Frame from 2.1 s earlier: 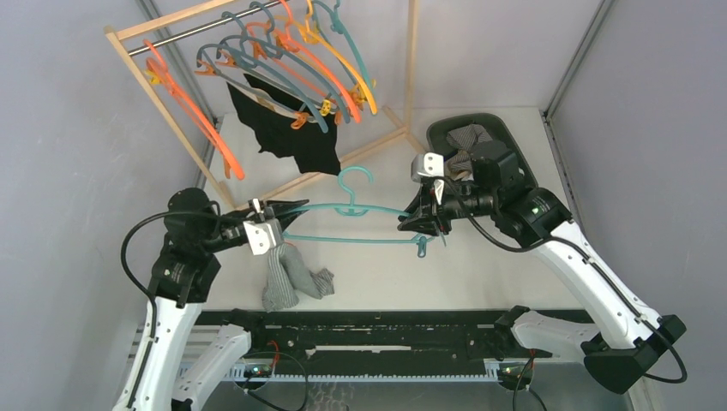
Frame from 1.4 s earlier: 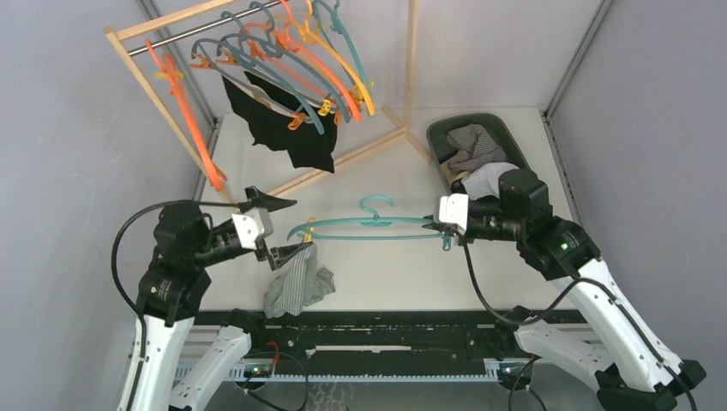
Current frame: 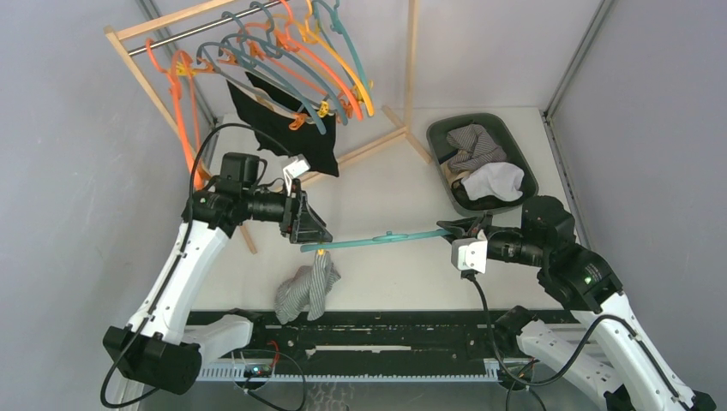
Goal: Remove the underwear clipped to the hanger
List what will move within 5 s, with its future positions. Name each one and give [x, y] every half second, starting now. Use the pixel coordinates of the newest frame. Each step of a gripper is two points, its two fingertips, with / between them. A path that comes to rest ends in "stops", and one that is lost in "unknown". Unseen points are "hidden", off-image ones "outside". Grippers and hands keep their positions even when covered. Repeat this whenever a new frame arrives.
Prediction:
teal plastic hanger: [379, 238] [380, 240] [380, 238] [379, 228] [381, 225] [384, 224] [382, 219] [382, 218] [381, 218] [378, 227] [375, 239]
grey striped underwear: [307, 288] [307, 290] [307, 290] [319, 294] [333, 295] stops
yellow clip: [321, 246] [321, 249] [322, 249] [322, 247] [309, 229] [295, 213] [304, 237] [305, 241] [308, 245] [312, 266] [315, 289]
robot's left gripper: [326, 227]/[332, 238] [328, 234]/[330, 239] [328, 235]/[330, 239] [328, 234]/[329, 237] [323, 227]/[324, 230] [298, 201]/[301, 208] [312, 233]/[313, 241] [312, 237]/[313, 245] [313, 237]/[315, 254] [294, 215]/[309, 256] [314, 233]/[319, 247]
robot's right gripper: [436, 227]/[436, 224] [436, 228]/[436, 225] [435, 226]/[436, 223] [434, 212]/[435, 209] [434, 209]/[435, 206] [434, 215]/[435, 212] [424, 217]/[425, 215] [424, 218]/[425, 216] stops

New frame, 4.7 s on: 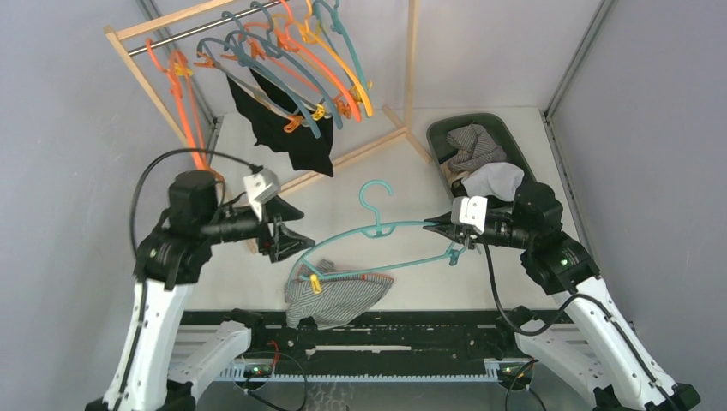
teal plastic hanger: [376, 236] [374, 242] [372, 241] [367, 237] [332, 229] [250, 217] [204, 183] [207, 184] [208, 172] [186, 136] [167, 100]
yellow clip: [315, 284] [316, 294] [315, 292] [310, 285] [282, 282] [222, 292] [195, 265] [201, 265] [204, 253] [187, 219] [174, 187]
robot's left gripper: [305, 216]/[315, 241] [314, 237]/[319, 254] [314, 241]/[319, 265] [318, 260]/[319, 261] [287, 256]/[289, 258] [212, 268]/[215, 269] [179, 239]/[183, 240] [181, 238]/[185, 238] [201, 243]/[205, 244] [162, 202]/[166, 202] [155, 155]/[159, 155]
robot's right gripper: [423, 224]/[424, 221] [422, 224]/[422, 221] [420, 230]/[420, 227] [418, 218]/[419, 215] [421, 231]/[432, 189] stops

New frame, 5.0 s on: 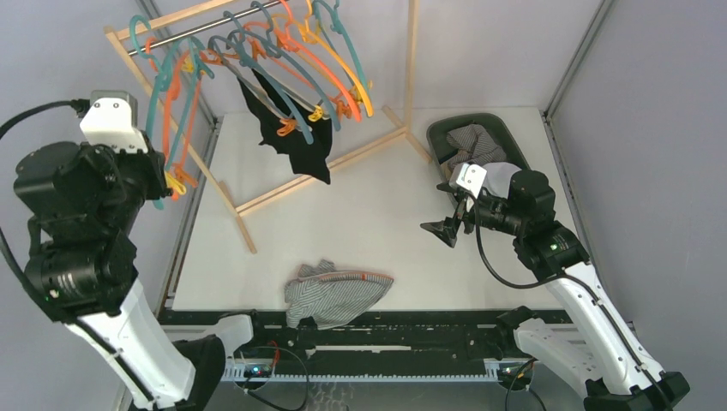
teal plastic hanger: [168, 97] [184, 80] [178, 79] [184, 85] [195, 86] [196, 80] [195, 77] [204, 87] [203, 91] [206, 96] [213, 94]
yellow clip: [175, 184] [188, 169] [194, 177] [192, 179] [196, 176] [198, 169] [200, 165] [212, 165] [201, 161] [213, 163] [233, 159]
blue-grey plastic hanger: [264, 79] [262, 81] [260, 85] [254, 87] [249, 88] [243, 86] stops
black underwear with beige waistband: [284, 129] [283, 129] [285, 133] [280, 134] [278, 135] [271, 134] [270, 134] [275, 134] [271, 132] stops
robot's left gripper: [156, 152]/[160, 152] [171, 125]/[175, 125] [167, 125]/[171, 126] [174, 133]/[178, 133] [183, 139]/[187, 139] [184, 131]/[188, 131] [188, 126]/[192, 126] [170, 129]/[215, 132] [204, 166]/[246, 187] [255, 234]/[279, 260] [289, 264]/[297, 294]
robot's right gripper: [422, 223]/[437, 187] [423, 227]/[437, 191] [424, 227]/[438, 191] [425, 231]/[439, 195] [426, 232]/[440, 197] [426, 233]/[440, 197] [428, 234]/[441, 198] [430, 237]/[443, 201] [429, 238]/[444, 203] [395, 262]/[398, 228] [396, 257]/[402, 223]

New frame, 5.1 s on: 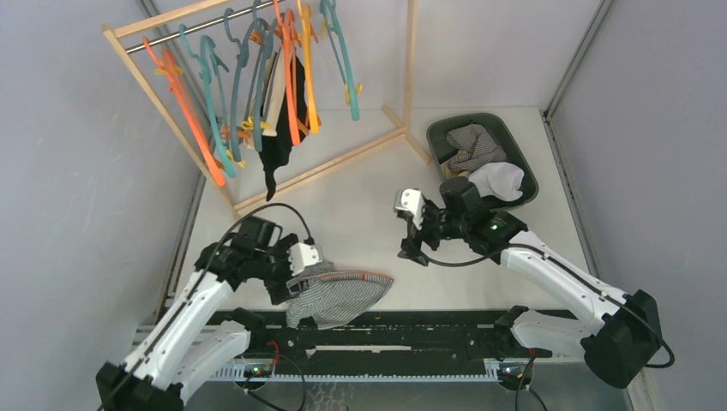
grey striped underwear: [333, 295] [335, 297] [334, 270] [342, 245] [360, 238] [380, 225] [414, 181] [448, 137] [454, 139] [454, 146] [455, 146]
blue-grey plastic hanger: [240, 86] [241, 86] [245, 86] [247, 86] [248, 86] [249, 86] [250, 86] stops
robot's left gripper: [292, 265]/[298, 295] [316, 277]/[316, 295] [322, 268]/[322, 268] [334, 215]/[334, 215] [366, 213]/[366, 213] [368, 212]/[371, 233] [315, 189]/[332, 232] [279, 196]/[304, 236] [271, 199]/[297, 239] [247, 185]/[281, 222] [220, 134]/[257, 152]
robot's right gripper: [399, 253]/[406, 220] [427, 229]/[443, 197] [429, 229]/[445, 197] [405, 241]/[410, 202] [379, 244]/[379, 216] [389, 215]/[389, 214] [449, 168]/[450, 167] [469, 118]/[470, 117] [461, 148]/[462, 148] [450, 151]/[477, 143] [454, 143]/[483, 131]

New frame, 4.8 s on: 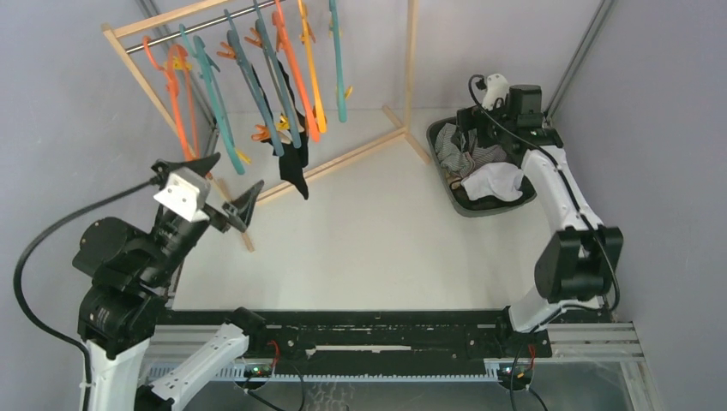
teal plastic hanger: [215, 97] [214, 97] [214, 97] [214, 97] [213, 97] [211, 97] [208, 97] [204, 97] [198, 97] stops
yellow clip: [242, 156] [242, 156] [241, 158] [239, 159] [236, 159] [231, 160] [226, 161] [214, 160] [201, 160] [188, 159] [187, 157]
blue-grey plastic hanger: [254, 84] [257, 83] [259, 82] [260, 82] [257, 82] [247, 82] [238, 83] [236, 83] [232, 81] [228, 85] [223, 103]
black underwear with beige waistband: [282, 131] [284, 130] [286, 129] [286, 127] [284, 125] [279, 127] [274, 128] [268, 129] [261, 125] [257, 127] [255, 149]
robot's left gripper: [224, 153]/[263, 178] [226, 99]/[260, 108] [252, 85]/[278, 90] [257, 85]/[278, 89] [254, 89]/[269, 91] [243, 93]/[250, 93] [239, 98]/[246, 98] [235, 101]/[238, 101] [231, 96]/[234, 97] [223, 97]/[226, 97] [210, 126]/[214, 127]
robot's right gripper: [454, 139]/[482, 128] [454, 174]/[482, 160] [451, 192]/[477, 176] [450, 194]/[475, 177] [449, 196]/[474, 179] [446, 198]/[470, 180] [444, 199]/[467, 181] [443, 200]/[467, 181] stops

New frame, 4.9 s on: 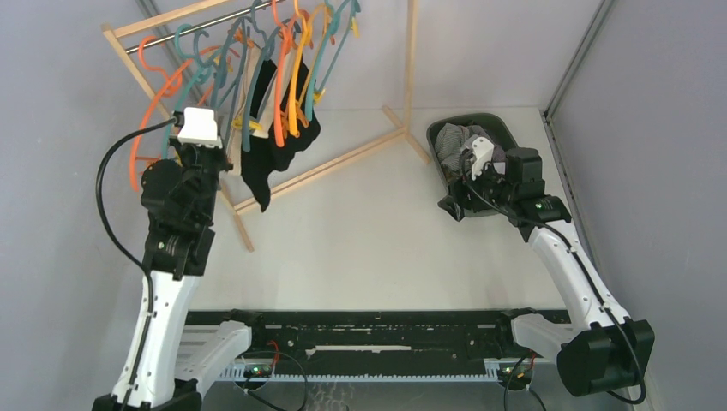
teal plastic hanger: [193, 94] [207, 93] [210, 96] [215, 99] [213, 98] [217, 95] [222, 93] stops
yellow clip: [184, 157] [209, 157] [218, 160] [238, 159] [244, 159] [256, 149] [269, 139] [277, 132] stops
blue-grey plastic hanger: [223, 98] [226, 148] [236, 205] [301, 218] [343, 220] [347, 228] [351, 236] [353, 241] stops
black underwear with beige waistband: [256, 143] [251, 197] [249, 249] [297, 260] [331, 253] [336, 258] [340, 263] stops
robot's left gripper: [212, 121]/[215, 122] [207, 179]/[211, 179] [209, 233]/[212, 234] [259, 233]/[261, 236] [298, 218]/[299, 221] [309, 226]/[309, 229] stops
robot's right gripper: [439, 203]/[462, 183] [438, 203]/[460, 183] [437, 204]/[459, 183] [437, 203]/[458, 183] [437, 210]/[453, 185] [426, 226]/[435, 202] [420, 237]/[424, 217] [420, 236]/[420, 226] [420, 234]/[420, 227] [420, 240]/[420, 224] [422, 236]/[423, 220]

